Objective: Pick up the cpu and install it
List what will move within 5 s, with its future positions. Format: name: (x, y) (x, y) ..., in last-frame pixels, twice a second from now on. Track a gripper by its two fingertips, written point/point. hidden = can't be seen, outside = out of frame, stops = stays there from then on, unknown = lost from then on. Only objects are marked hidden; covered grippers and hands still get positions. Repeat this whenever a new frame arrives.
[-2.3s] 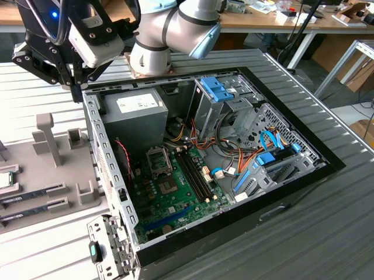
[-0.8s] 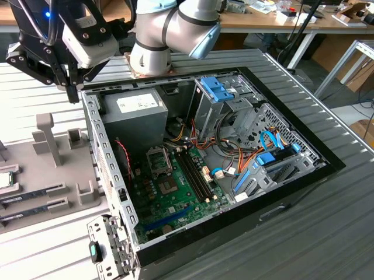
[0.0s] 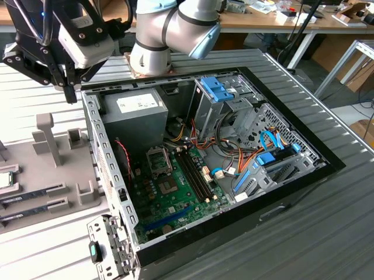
gripper: (71, 100)/(71, 100) (70, 100)/(70, 101) (68, 101)/(67, 101) (66, 101)/(66, 101) (65, 101)/(65, 101) (62, 102)/(61, 102) (57, 102)/(56, 102) (56, 102)/(55, 102) (54, 103)/(53, 103) (52, 103)/(51, 103) (50, 103)/(50, 103)

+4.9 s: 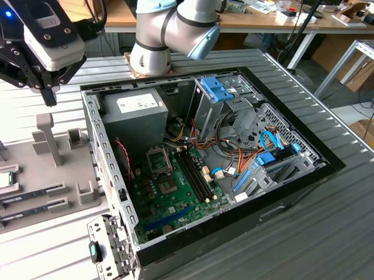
gripper: (51, 103)/(50, 103) (49, 103)/(49, 103) (48, 103)/(47, 103) (46, 104)/(46, 104) (45, 104)/(44, 104) (44, 104)/(43, 104) (42, 104)/(42, 104) (38, 105)/(38, 105) (35, 105)/(34, 105) (32, 106)/(32, 106) (29, 106)/(29, 106)

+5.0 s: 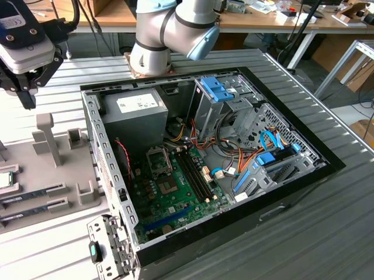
gripper: (29, 106)/(29, 106) (28, 106)/(27, 106) (26, 106)/(26, 106) (24, 107)/(23, 107) (22, 107)/(21, 107) (21, 107)/(20, 107) (19, 107)/(18, 107) (16, 108)/(16, 108) (14, 108)/(14, 108) (11, 108)/(11, 108) (10, 108)/(10, 108)

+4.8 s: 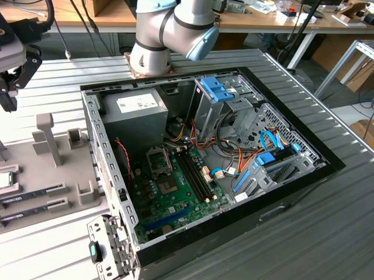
gripper: (11, 108)/(10, 108) (9, 109)/(8, 109) (7, 109)/(7, 109) (6, 109)/(5, 109) (4, 109)/(4, 109) (3, 109)/(3, 109) (2, 109)/(2, 109) (1, 110)/(0, 110) stops

